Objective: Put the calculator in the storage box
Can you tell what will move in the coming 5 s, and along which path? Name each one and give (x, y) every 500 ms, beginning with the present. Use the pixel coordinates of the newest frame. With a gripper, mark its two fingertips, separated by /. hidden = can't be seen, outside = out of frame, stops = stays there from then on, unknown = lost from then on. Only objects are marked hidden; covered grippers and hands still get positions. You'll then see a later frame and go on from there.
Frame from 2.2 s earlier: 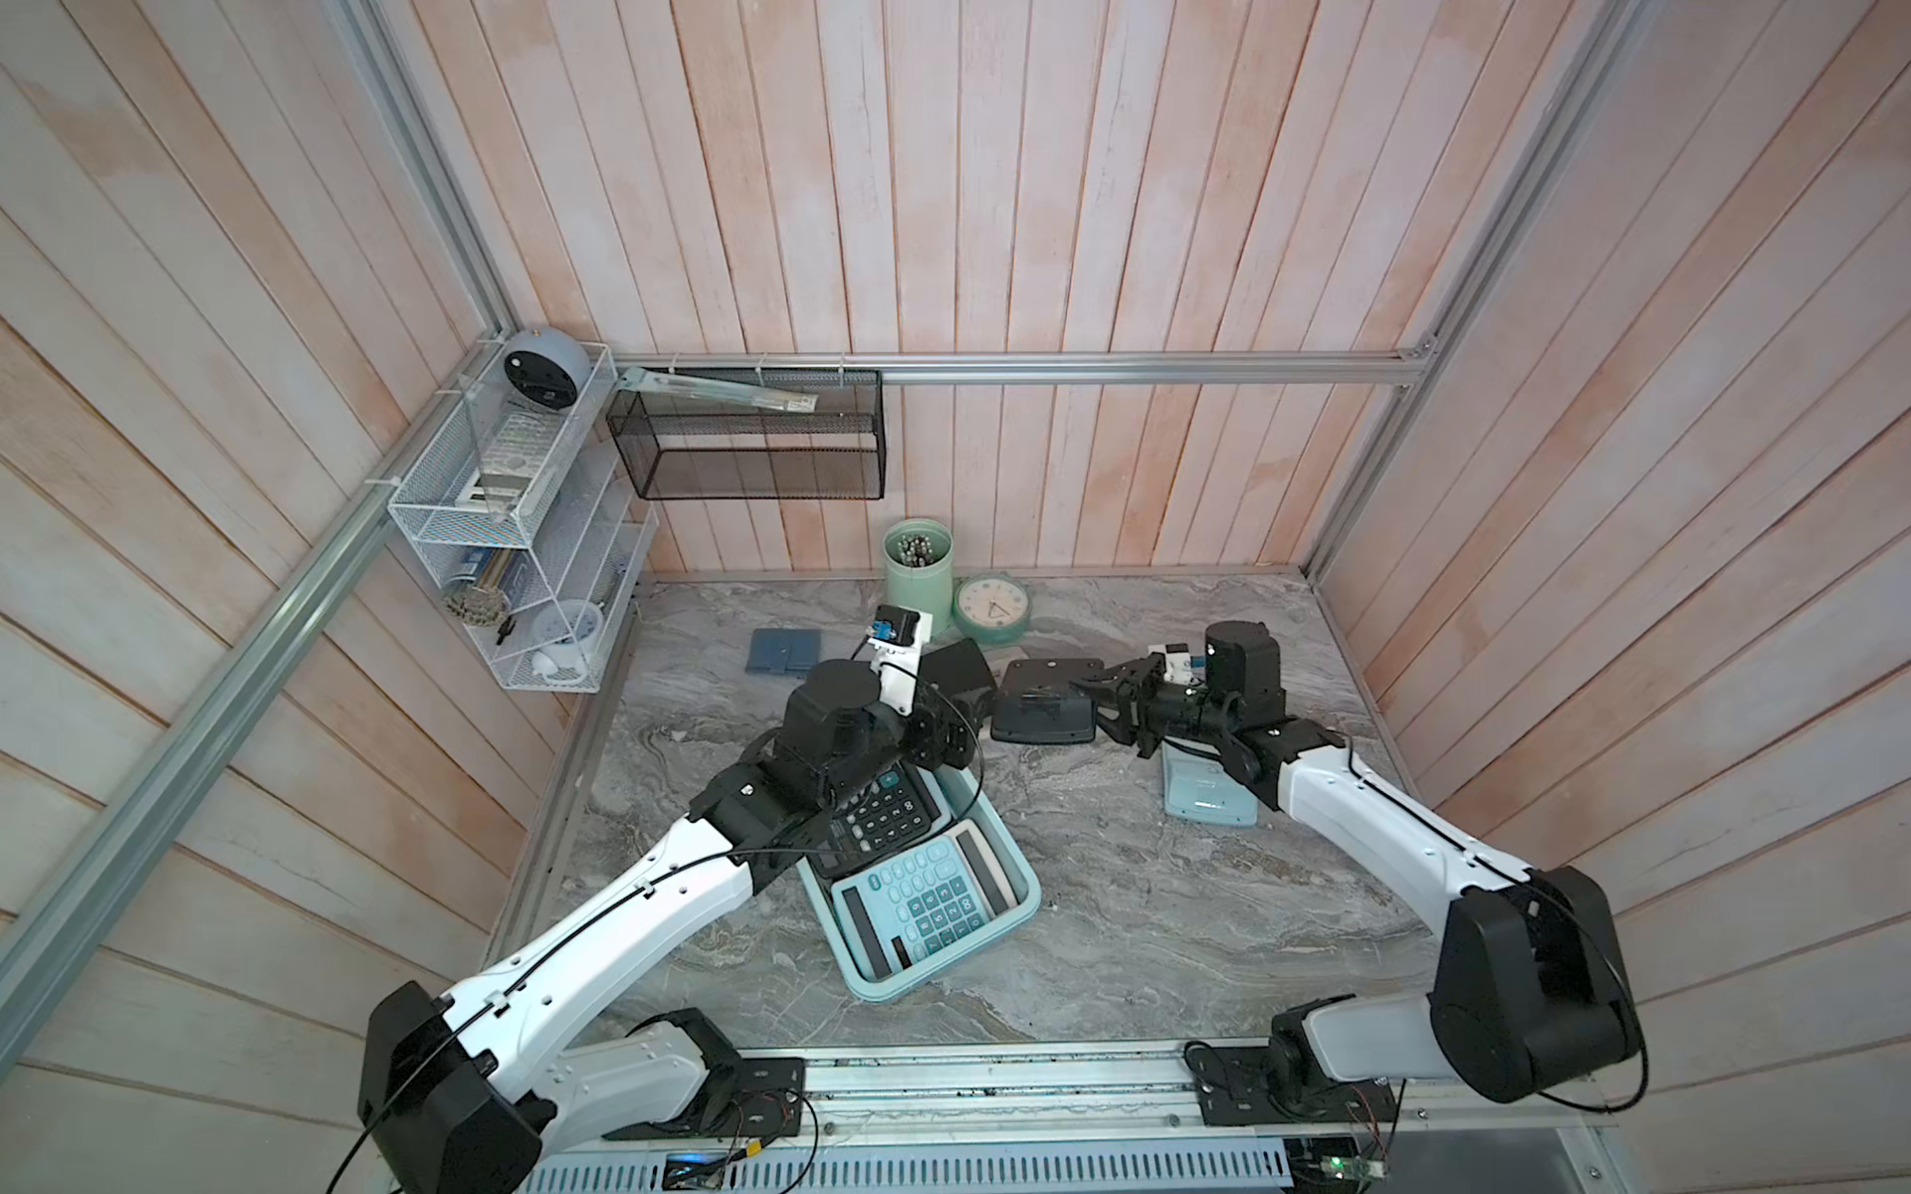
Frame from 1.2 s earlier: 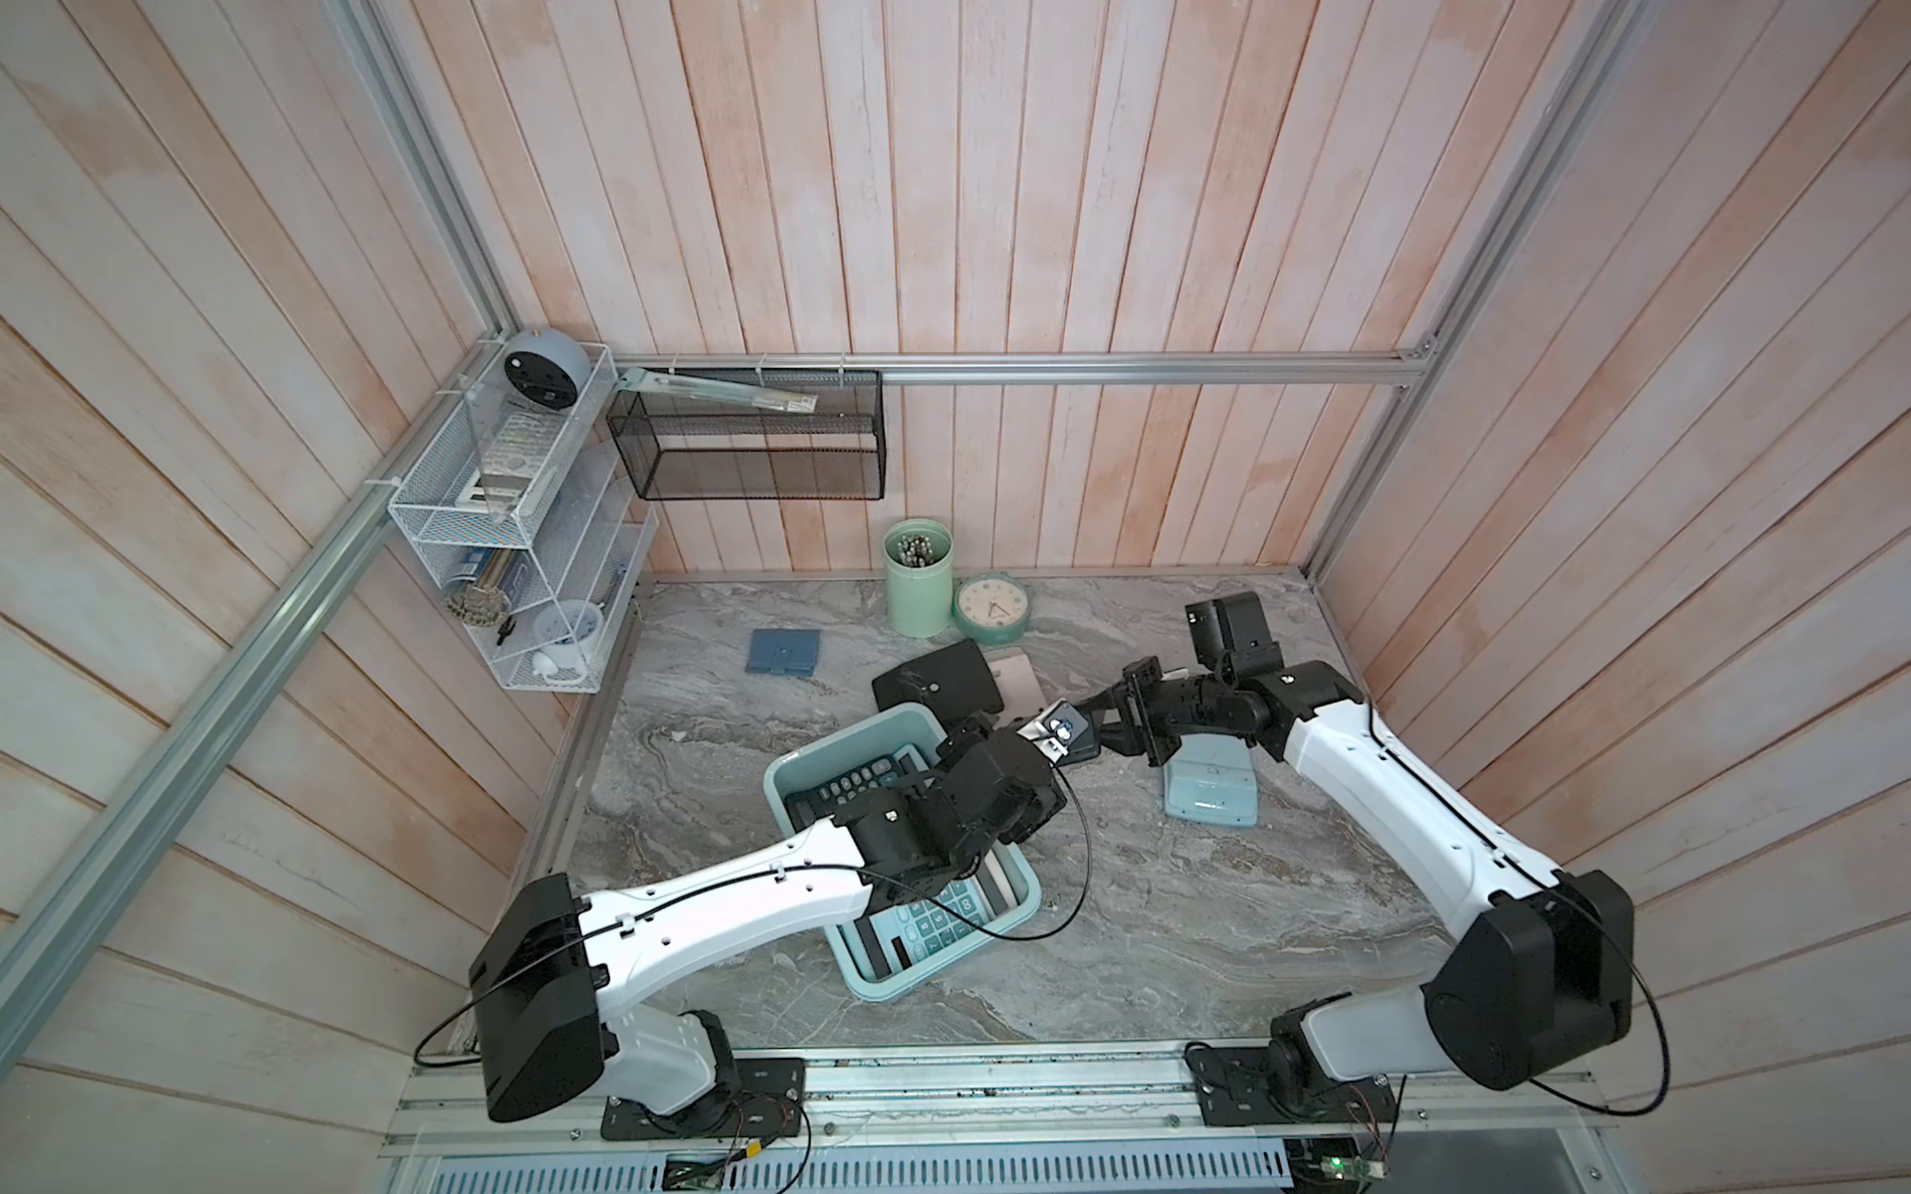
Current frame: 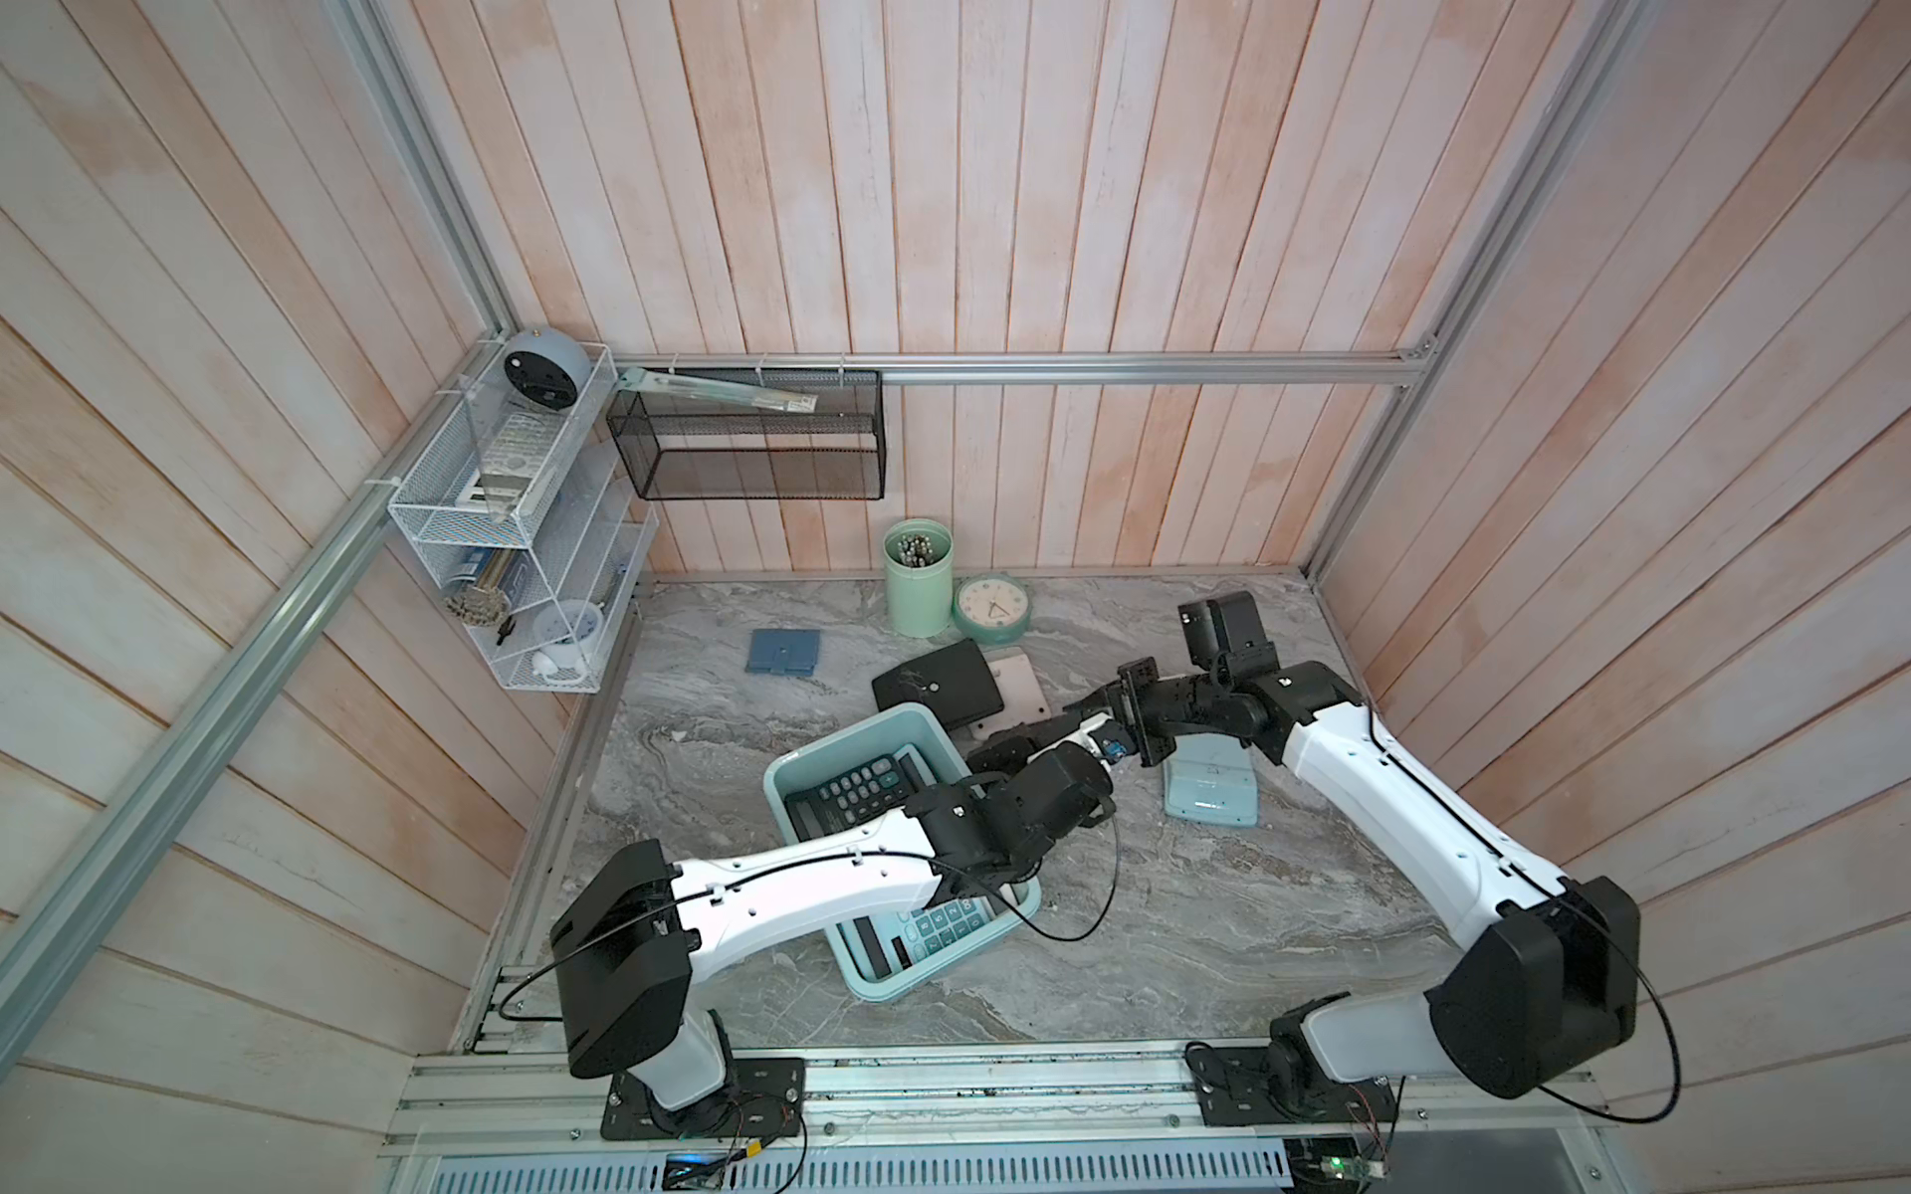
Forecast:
black calculator with teal keys: (1030, 737) (1025, 731) (1016, 708) (983, 638) (941, 642) (959, 688) (975, 721) (978, 721) (973, 699) (957, 677) (923, 653)
robot's left gripper: (1023, 733)/(1031, 745) (1018, 727)/(1024, 736) (1009, 712)/(1013, 717) (949, 670)/(950, 670) (889, 662)/(889, 662) (922, 711)/(922, 711) (931, 737)/(931, 737) (937, 742)/(937, 742) (938, 727)/(943, 725) (855, 705)/(892, 664) (793, 715)/(822, 664)
robot's right gripper: (1065, 709)/(1072, 734) (1062, 702)/(1067, 727) (1068, 677)/(1074, 713) (1105, 654)/(1113, 696) (1104, 678)/(1123, 701) (1058, 653)/(1068, 668) (1039, 644)/(1043, 657) (1015, 679)/(1017, 688) (1005, 657)/(1002, 663) (994, 634)/(991, 642) (981, 617)/(981, 624)

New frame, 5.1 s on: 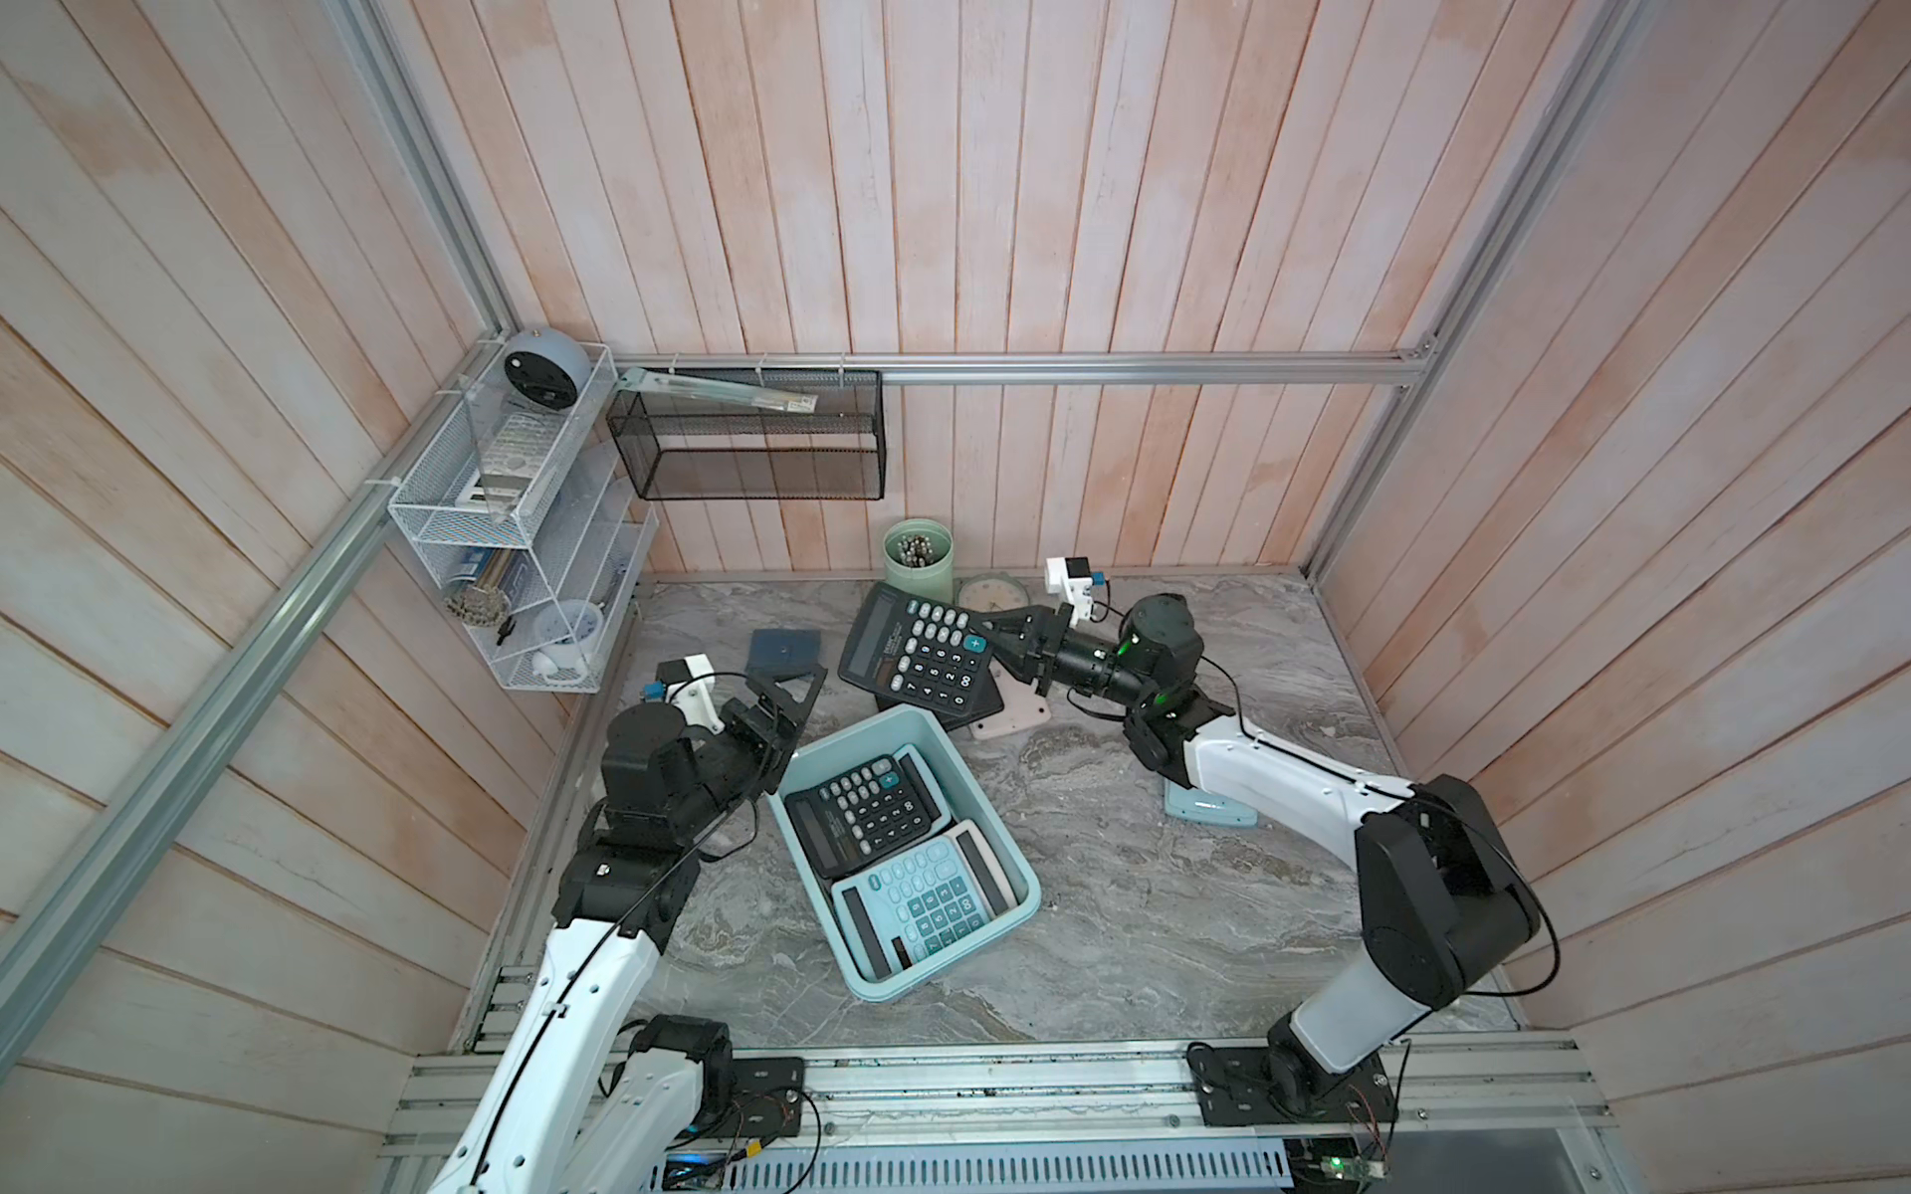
black calculator with teal keys: (917, 648) (890, 648) (881, 642) (879, 647) (881, 657) (914, 666) (925, 703) (935, 713) (938, 724) stops
robot's left gripper: (801, 723)/(823, 670) (861, 723)/(860, 684) (888, 695)/(880, 661) (890, 672)/(888, 667) (889, 675)/(889, 673) (902, 686)/(903, 684) (921, 726)/(922, 724) (928, 732)/(928, 730) (931, 740)/(932, 738) (934, 746)/(934, 744) (906, 747)/(918, 710)
robot's right gripper: (970, 619)/(970, 626) (946, 629)/(946, 636) (942, 631)/(941, 639) (935, 644)/(935, 651) (958, 661)/(959, 681) (1012, 631)/(1026, 644) (1007, 638)/(1020, 639) (977, 652)/(982, 655) (956, 661)/(957, 662) (949, 678)/(949, 677) (949, 682)/(949, 682)

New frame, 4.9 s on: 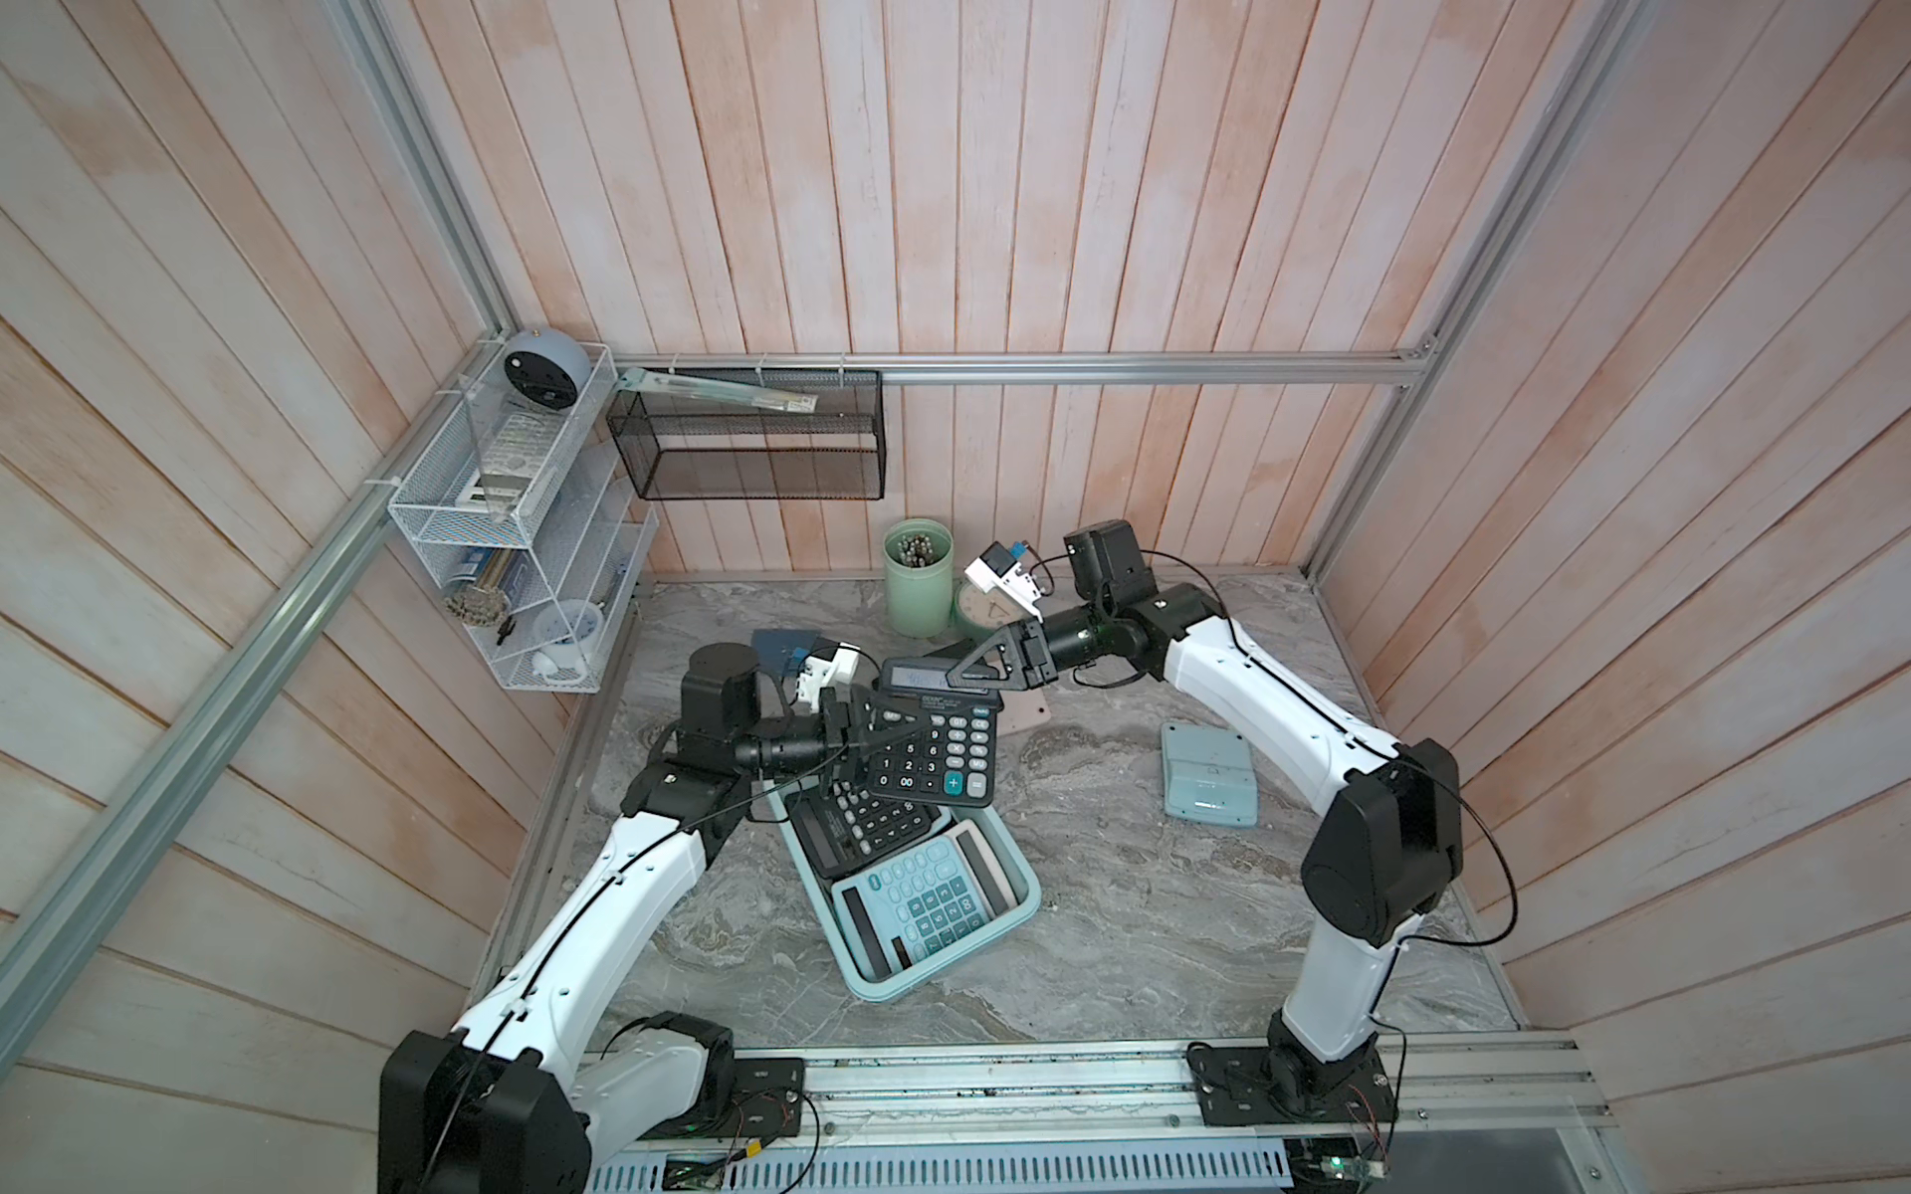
black calculator with teal keys: (935, 737) (944, 740) (887, 776) (882, 787) stops
robot's left gripper: (920, 747)/(928, 722) (787, 749)/(831, 699) (732, 817)/(789, 762) (750, 827)/(799, 770) (753, 828)/(800, 770) (779, 840)/(815, 778) (781, 827)/(816, 766) (758, 806)/(803, 747) (736, 767)/(786, 711) (771, 753)/(812, 701) (792, 735)/(826, 687)
robot's right gripper: (948, 681)/(948, 681) (970, 694)/(974, 694) (931, 726)/(939, 724) (913, 746)/(923, 745) (910, 717)/(942, 714) (995, 721)/(1027, 720) (973, 790)/(1000, 789) (1034, 730)/(1058, 740) (1027, 677)/(1041, 690) (981, 686)/(995, 700) (971, 687)/(986, 701)

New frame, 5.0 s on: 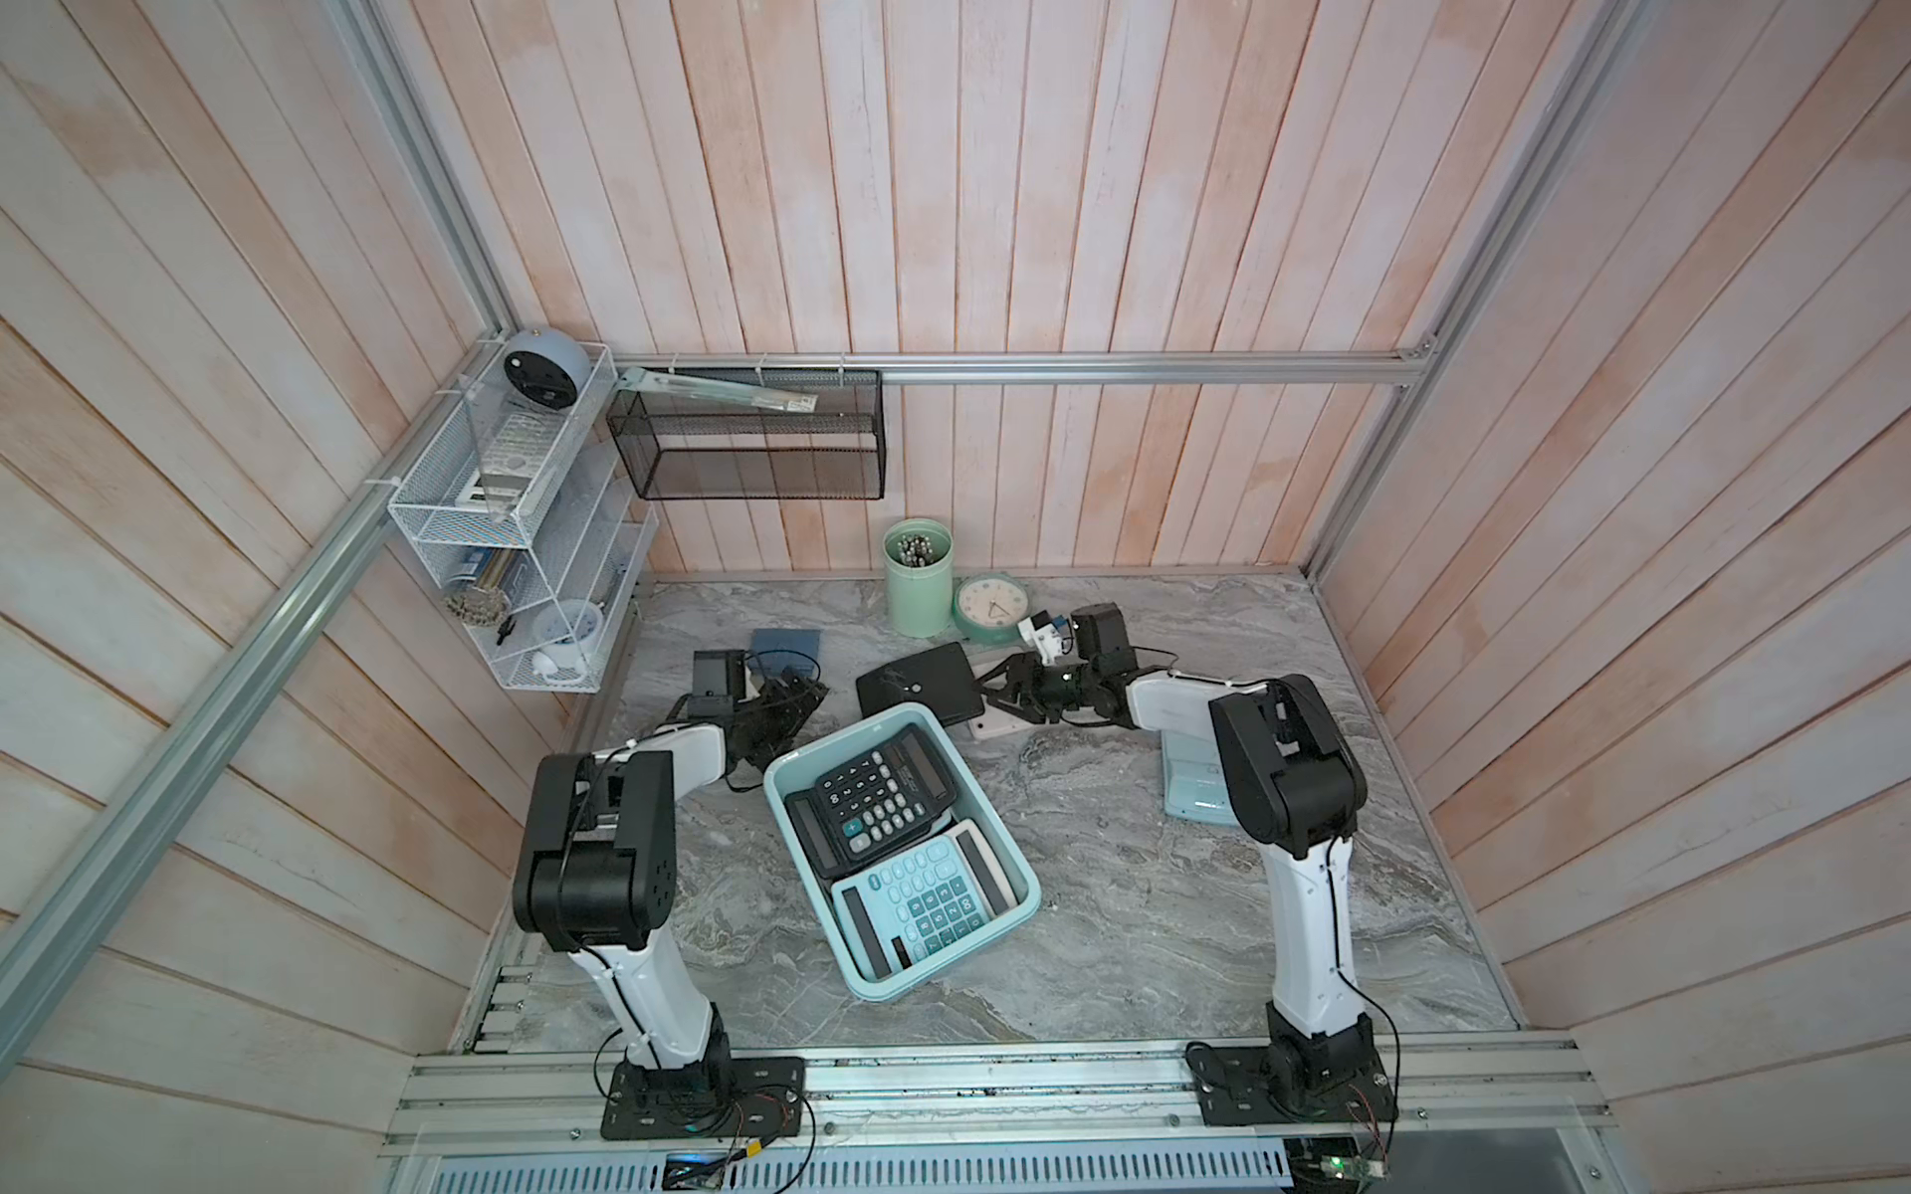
large black calculator with gray keys: (920, 690) (916, 687) (925, 665) (947, 639) (949, 657) (938, 666) (905, 658) (882, 651) (889, 652) (878, 669) (881, 683)
robot's left gripper: (791, 738)/(826, 689) (846, 712)/(868, 687) (805, 679)/(829, 648) (756, 669)/(798, 617) (787, 673)/(820, 615) (837, 683)/(860, 622) (856, 681)/(870, 637) (865, 677)/(874, 652) (872, 670)/(873, 667) (861, 681)/(862, 679) (856, 690)/(857, 688)
robot's right gripper: (971, 687)/(986, 701) (948, 693)/(956, 701) (969, 679)/(972, 685) (1002, 623)/(1006, 627) (987, 674)/(997, 669) (957, 690)/(966, 680) (912, 703)/(918, 692) (891, 706)/(897, 696) (893, 713)/(899, 703) (903, 741)/(941, 689) (1025, 671)/(1077, 650)

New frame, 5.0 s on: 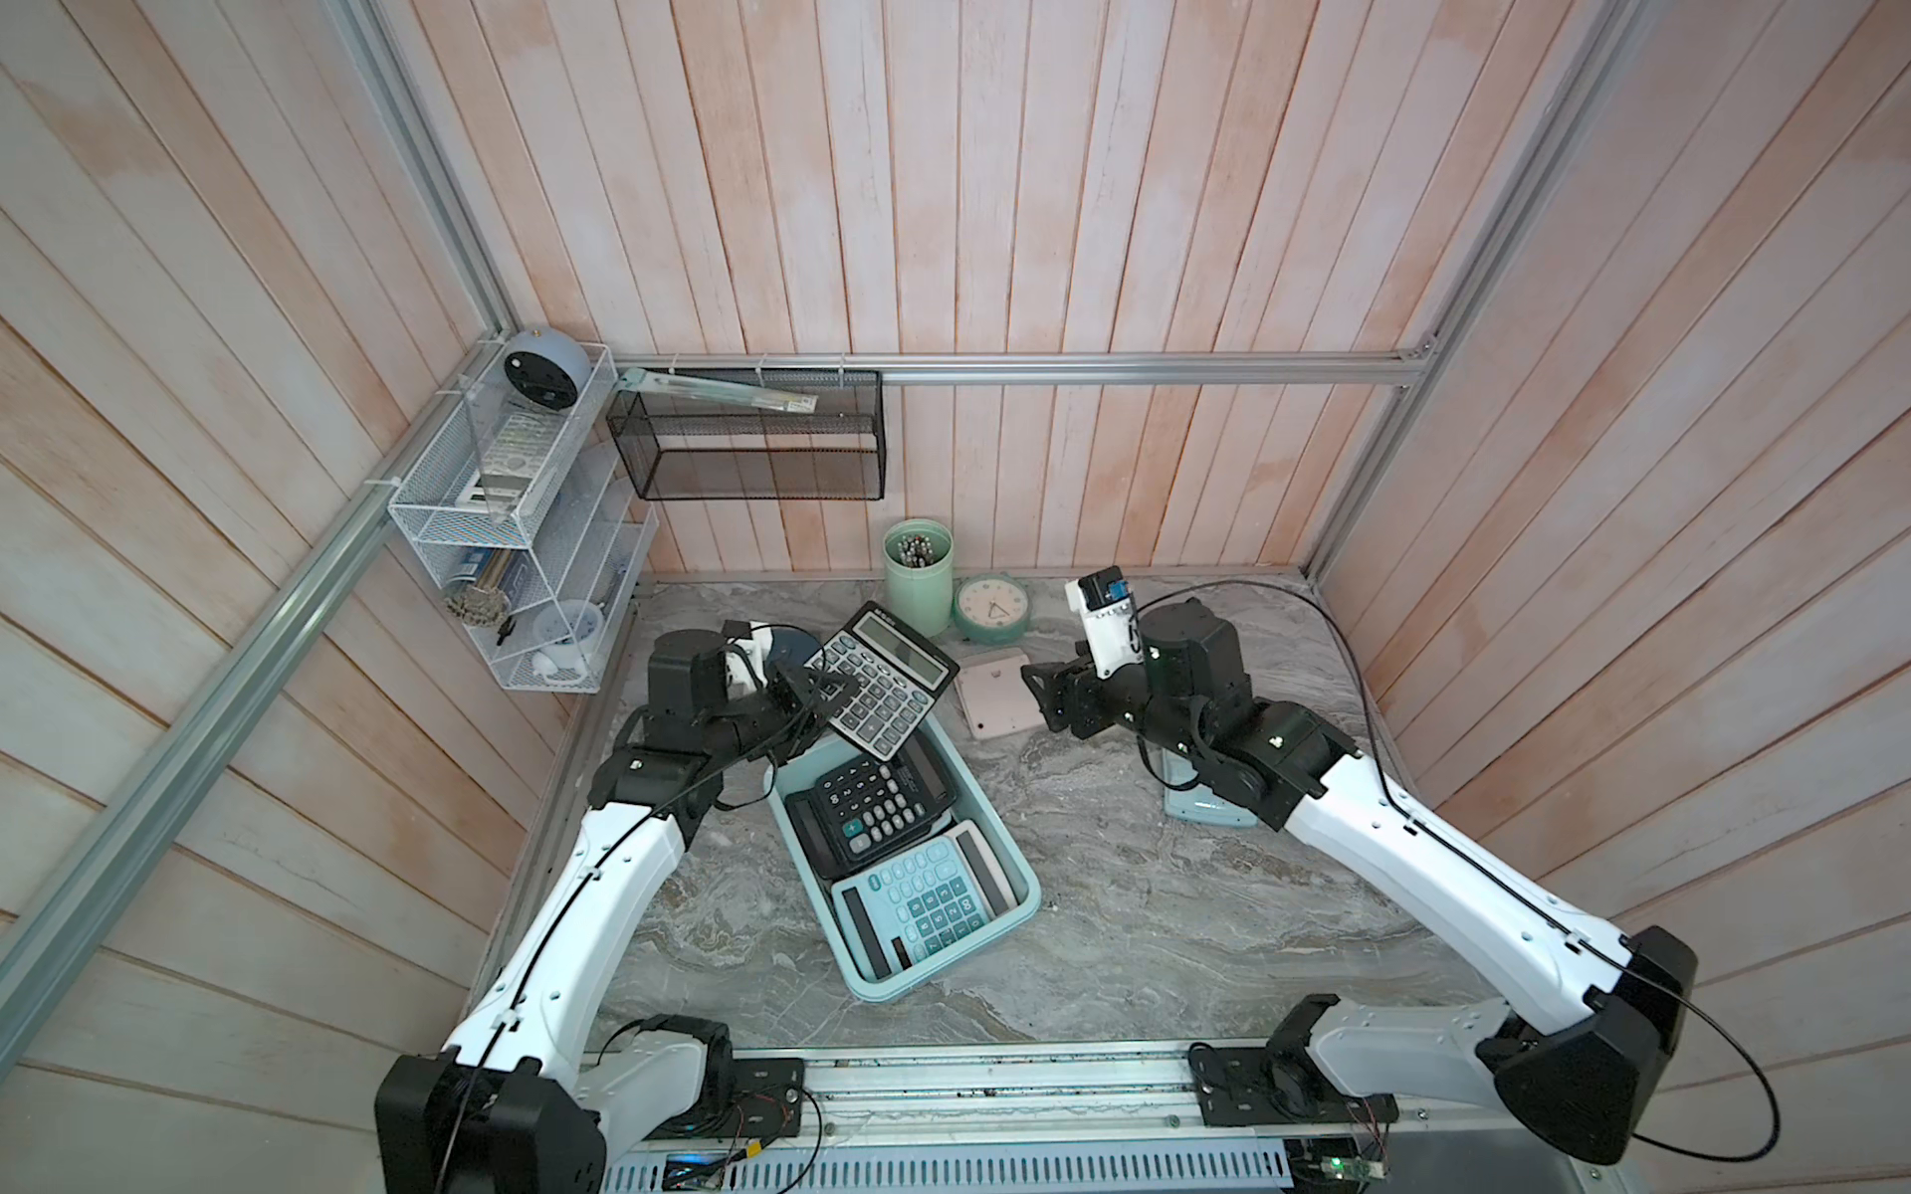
large black calculator with gray keys: (878, 681) (914, 710) (932, 737) (942, 765) (934, 801) (931, 836) (921, 875) (931, 878) (920, 888) stops
robot's left gripper: (853, 689)/(854, 687) (882, 722)/(883, 719) (905, 745)/(905, 742) (912, 768)/(912, 766) (884, 803)/(898, 766) (833, 819)/(864, 775) (797, 816)/(840, 773) (775, 825)/(826, 778) (784, 842)/(833, 794) (795, 839)/(840, 789) (810, 823)/(856, 775)
robot's right gripper: (1022, 672)/(1076, 648) (1015, 680)/(1043, 682) (984, 690)/(998, 698) (984, 705)/(987, 708) (973, 737)/(977, 739) (978, 768)/(983, 769) (964, 811)/(970, 811) (978, 813)/(994, 811) (994, 782)/(1018, 781) (953, 809)/(976, 805) (1024, 773)/(1049, 776)

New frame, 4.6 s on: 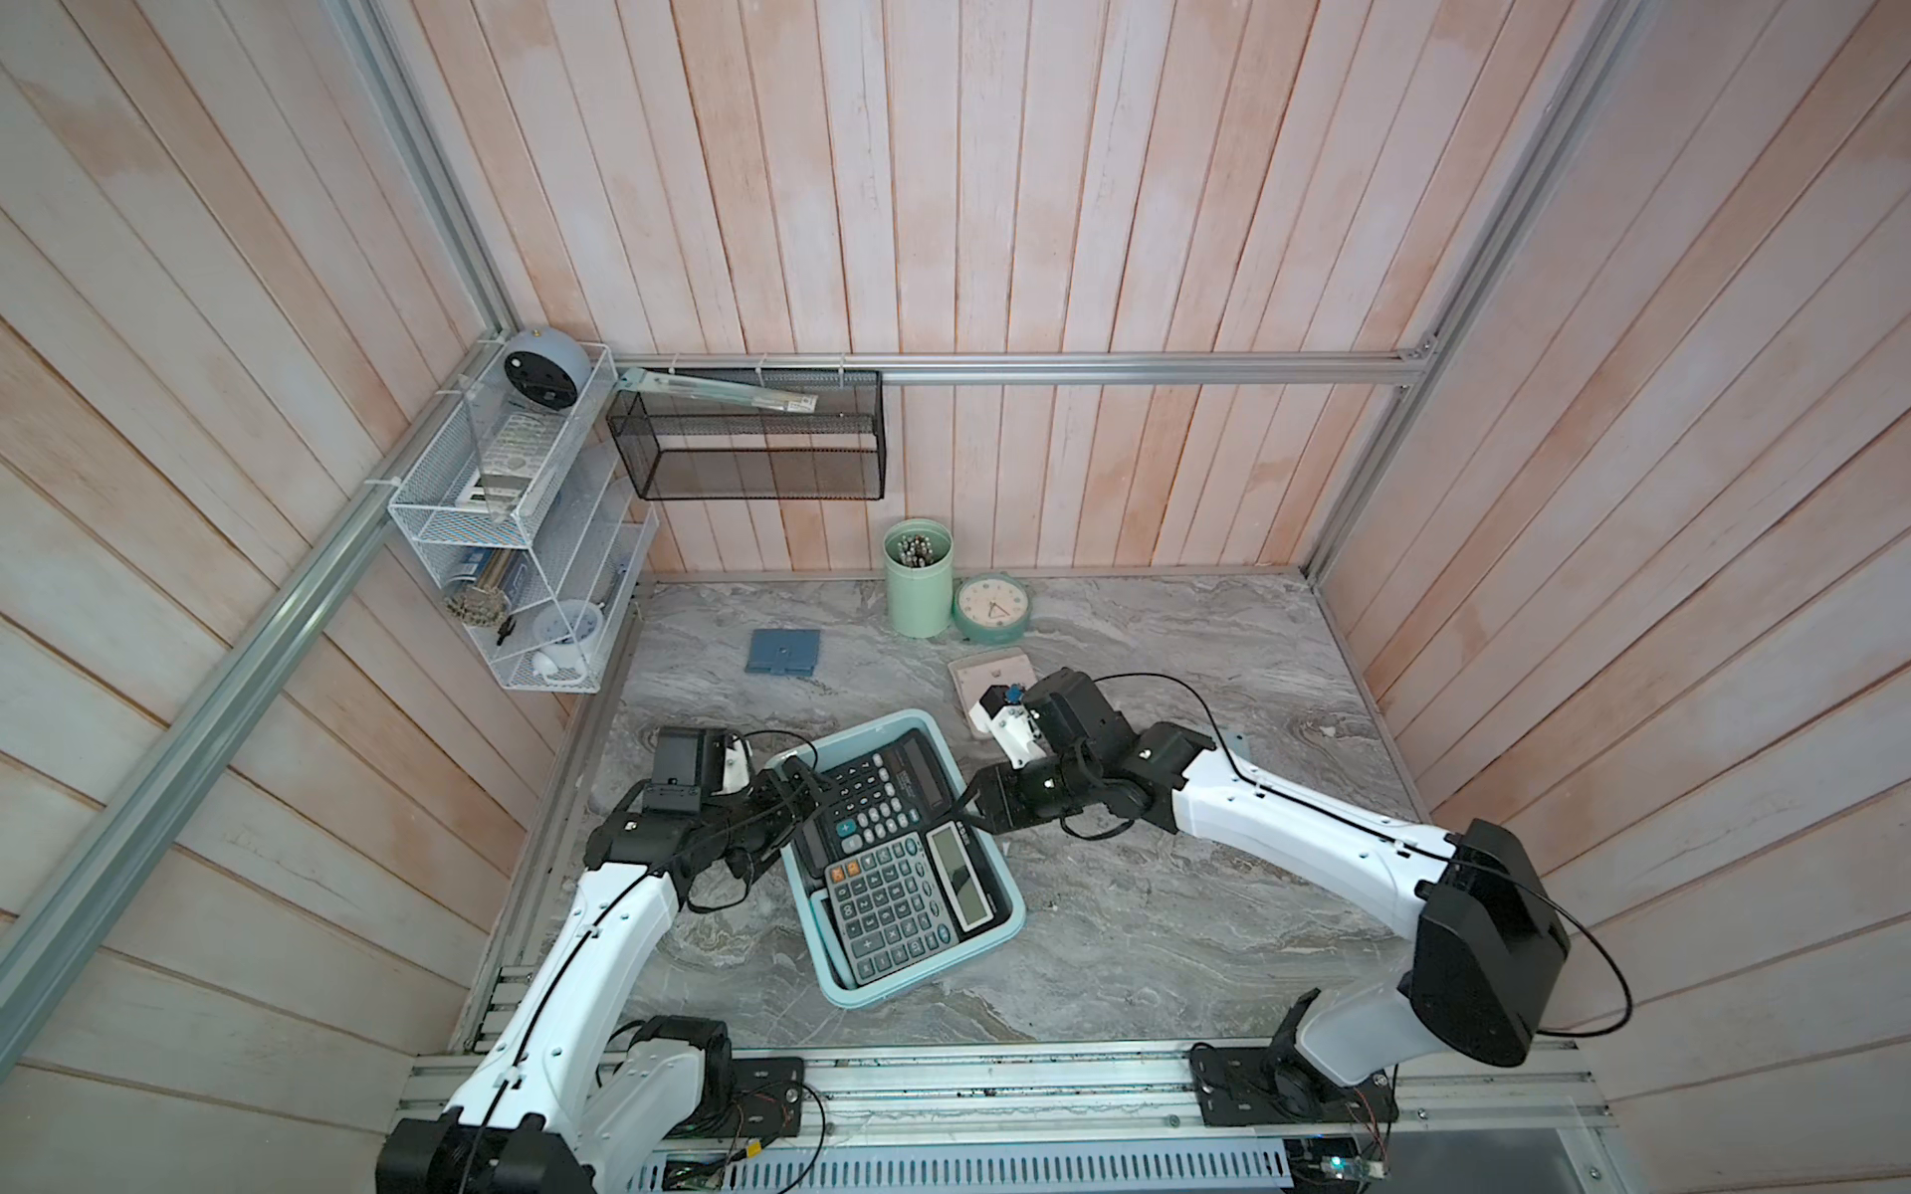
black calculator with teal keys: (881, 797) (905, 797) (929, 797) stops
pink calculator: (1000, 696) (1000, 696) (1000, 696) (1000, 696) (1000, 696) (970, 693) (961, 693) (961, 696) (973, 693) stops
black calculator with dark keys: (863, 815) (884, 812) (905, 809) stops
robot's left gripper: (793, 839)/(839, 789) (819, 818)/(864, 771) (776, 735)/(816, 682) (838, 708)/(872, 661) (892, 699)/(917, 657) (917, 687)/(932, 652) (930, 670)/(940, 639) (929, 671)/(938, 640) (903, 689)/(917, 655) (933, 692)/(945, 666) (924, 686)/(935, 658)
robot's right gripper: (952, 815)/(975, 810) (1046, 754)/(1071, 761) (1087, 678)/(1108, 695) (1057, 645)/(1074, 663) (1017, 658)/(1037, 682) (990, 662)/(1000, 684) (986, 669)/(991, 688) (991, 676)/(996, 690) stops

